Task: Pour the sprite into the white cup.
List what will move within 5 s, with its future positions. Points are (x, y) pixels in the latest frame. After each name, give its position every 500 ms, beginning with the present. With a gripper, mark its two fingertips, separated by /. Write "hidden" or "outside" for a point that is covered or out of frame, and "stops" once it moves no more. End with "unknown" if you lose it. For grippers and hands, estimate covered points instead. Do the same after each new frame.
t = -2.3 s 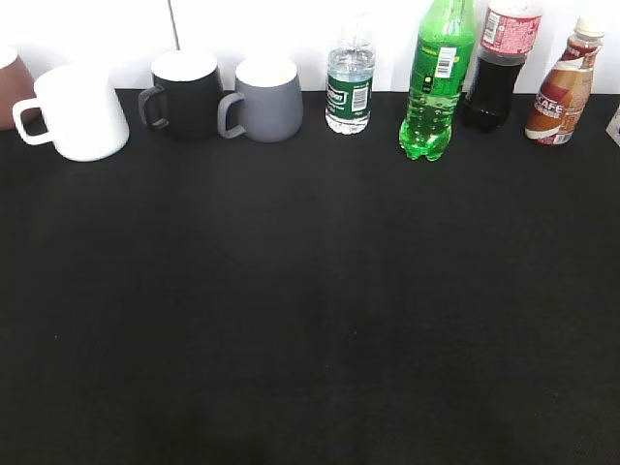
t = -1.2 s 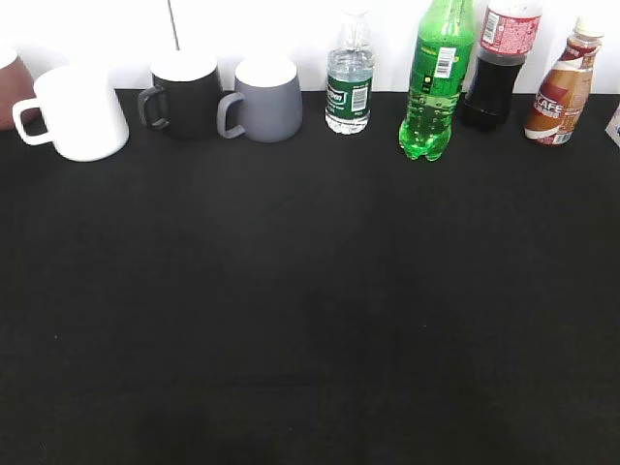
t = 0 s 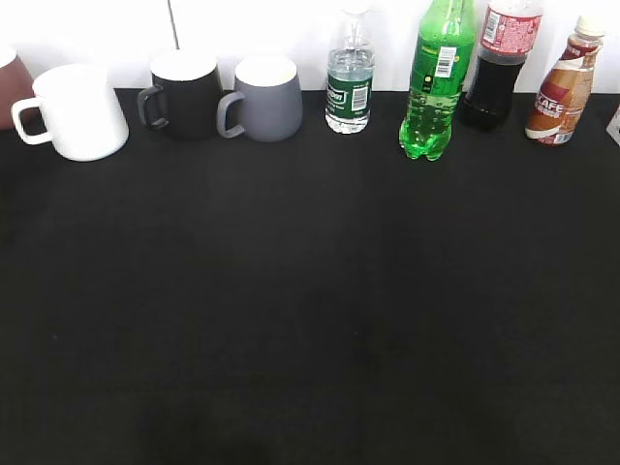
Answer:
white mug: (77, 112) (78, 111) (78, 110) (79, 108) (81, 106) (82, 106) (53, 123) (26, 99) (25, 87) (32, 93) (38, 100)
robot's left gripper: outside outside/(24, 183) (2, 116)/(37, 113) (5, 122)/(41, 119) (17, 107)/(47, 106) (31, 99)/(35, 99) (10, 134)/(14, 134) outside outside outside outside
robot's right gripper: outside outside outside outside outside outside outside outside (583, 178)/(603, 174) (447, 199)/(470, 192) (430, 127)/(470, 123)

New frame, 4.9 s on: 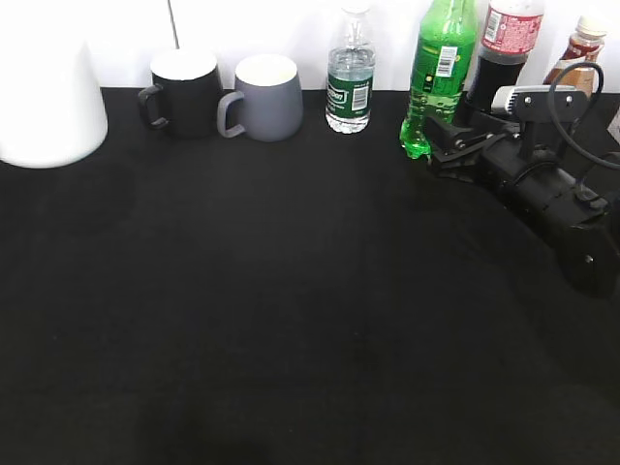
white mug: (38, 100) (40, 102) (42, 102) (46, 102) (50, 73) (120, 63) (226, 67) (262, 50) (278, 65) (282, 84) (285, 104)
green Sprite bottle: (438, 74) (438, 74) (441, 73) (441, 60) (511, 21) (524, 8) (466, 22) (447, 22) (443, 14) (449, 11) (452, 18)
robot's left gripper: outside outside outside outside (13, 26)/(17, 27) (126, 26)/(128, 27) (246, 22)/(247, 24) (290, 5)/(291, 7) (295, 10)/(296, 12) (298, 28)/(300, 30) (299, 44)/(300, 46)
robot's right gripper: (431, 127)/(470, 123) (418, 113)/(462, 105) (404, 90)/(445, 84) (398, 94)/(427, 88) outside outside (419, 53)/(446, 26) (416, 77)/(438, 34) (439, 67)/(454, 17) (452, 51)/outside (469, 43)/outside

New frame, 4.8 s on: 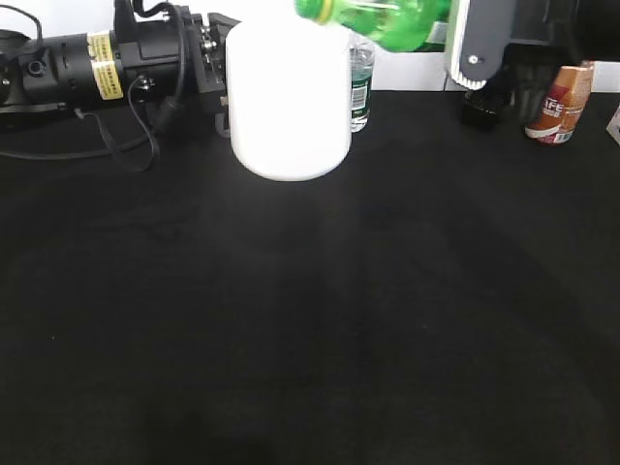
white mug: (285, 96) (286, 117) (288, 126) (289, 129) (290, 125) (290, 119) (282, 119) (136, 46) (51, 57) (39, 81) (66, 100)
green Sprite bottle: (449, 16) (457, 20) (461, 21) (462, 20) (461, 18) (460, 17) (465, 0) (463, 0) (458, 0) (454, 0) (451, 0)
robot's left gripper: (299, 41)/(300, 43) (300, 56)/(301, 58) (300, 68)/(301, 70) (300, 70)/(302, 72) (300, 71)/(301, 74) (300, 67)/(301, 69) (294, 61)/(296, 63) outside outside outside (29, 104)/(32, 103)
robot's right gripper: (461, 47)/outside (477, 38)/outside (490, 27)/outside (492, 23)/outside (495, 19)/outside (502, 18)/outside outside outside outside outside outside

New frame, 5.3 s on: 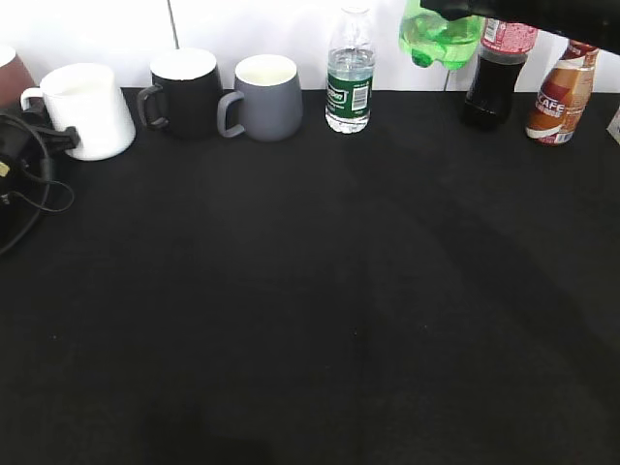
green Sprite bottle: (449, 0) (449, 0) (454, 7) (445, 59) (443, 73) (439, 74) (441, 72) (445, 73) (448, 76) stops
robot's left gripper: (35, 104)/(52, 103) (11, 118)/(41, 116) (7, 111)/(39, 112) outside stops
robot's right gripper: outside outside outside (404, 89)/(433, 82) (412, 93)/(439, 86) (399, 110)/(434, 100) (405, 100)/(442, 89) (410, 97)/(454, 83) (417, 95)/(462, 81) (446, 67)/(499, 52) outside

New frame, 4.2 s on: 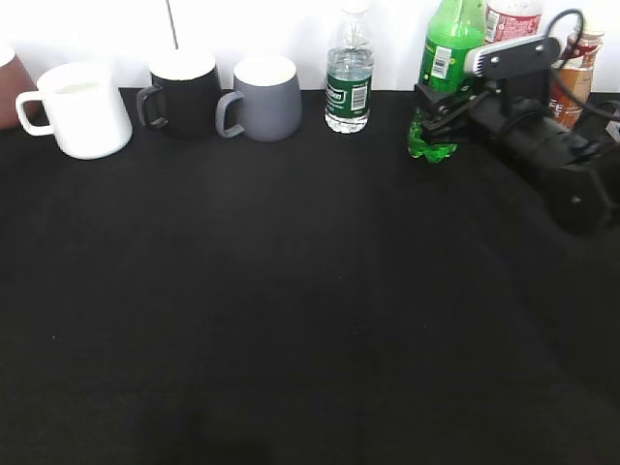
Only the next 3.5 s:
robot's right gripper: (422, 93)/(469, 78) outside outside stops

